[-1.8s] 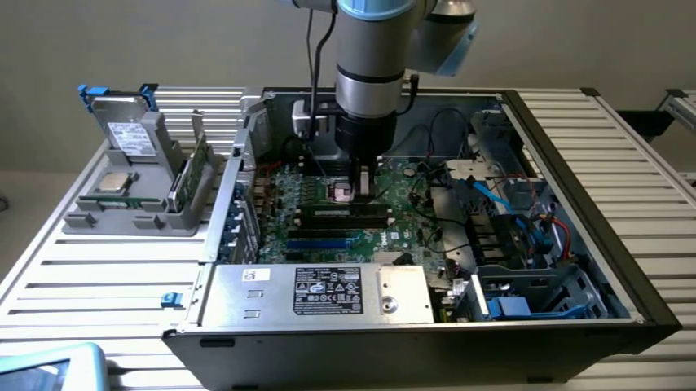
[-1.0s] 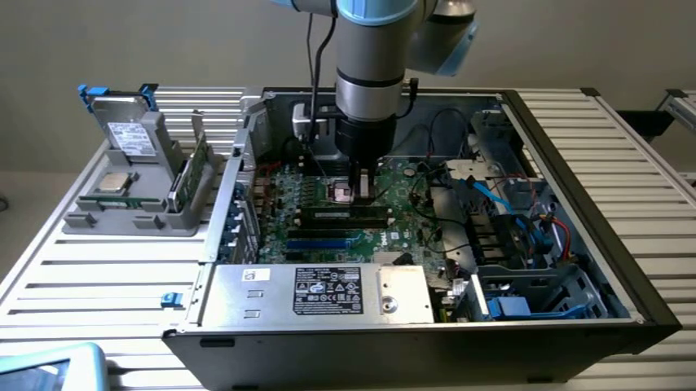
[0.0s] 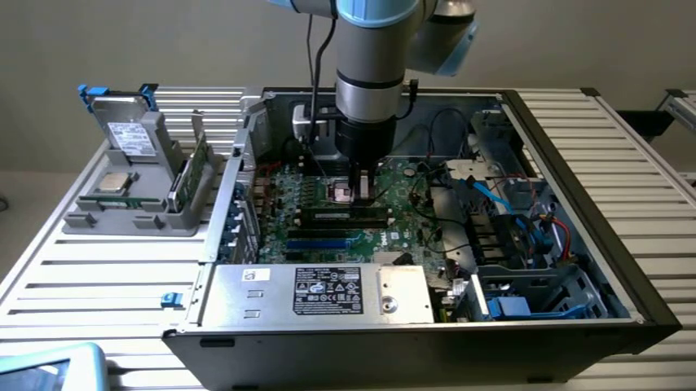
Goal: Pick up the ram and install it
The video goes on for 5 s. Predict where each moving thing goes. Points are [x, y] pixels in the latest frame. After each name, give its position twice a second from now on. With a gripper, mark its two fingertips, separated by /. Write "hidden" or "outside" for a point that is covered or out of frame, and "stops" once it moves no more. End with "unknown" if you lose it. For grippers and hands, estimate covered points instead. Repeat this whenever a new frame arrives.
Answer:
gripper: [357, 210]/[357, 212] [357, 211]/[357, 212] [356, 212]/[356, 213] [356, 212]/[356, 214] [356, 213]/[356, 214] [355, 211]/[356, 216] [357, 206]/[357, 212] [364, 199]/[364, 205] stops

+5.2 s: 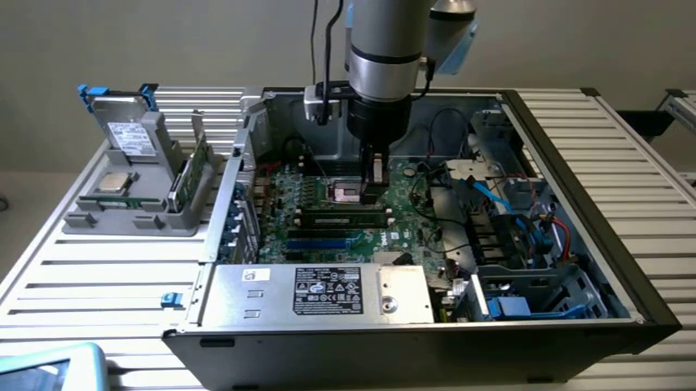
gripper: [367, 197]/[368, 202] [368, 199]/[368, 200] [376, 200]/[376, 201] [376, 204]/[376, 204] [375, 208]/[375, 208] stops

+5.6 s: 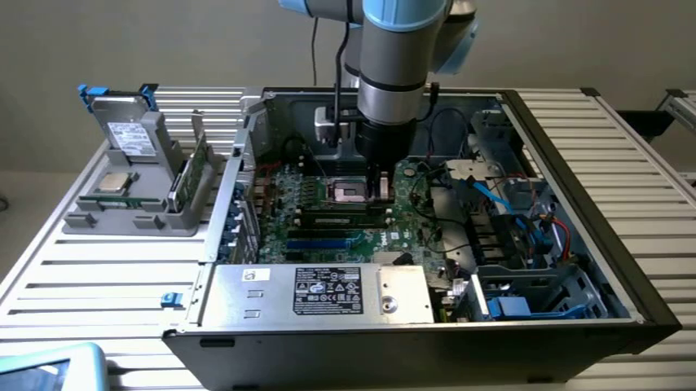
gripper: [373, 211]/[373, 211] [364, 206]/[364, 207] [351, 207]/[351, 207] [346, 209]/[346, 209] [342, 210]/[342, 211] [342, 211]/[342, 212] [343, 211]/[343, 212] [343, 212]/[343, 213] [343, 214]/[343, 214] [343, 211]/[343, 211] [348, 204]/[348, 205]

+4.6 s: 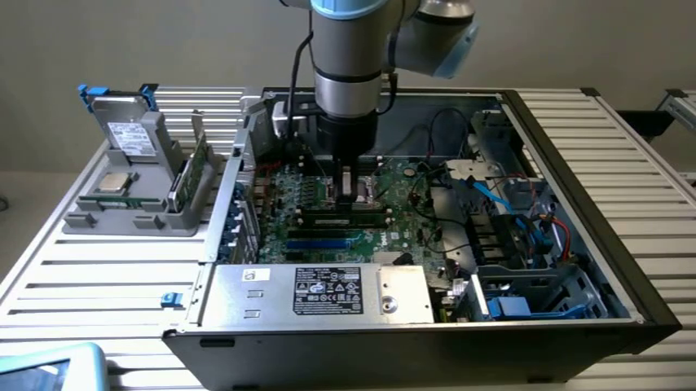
gripper: [343, 209]/[343, 210] [349, 203]/[349, 204] [354, 200]/[354, 200] stops

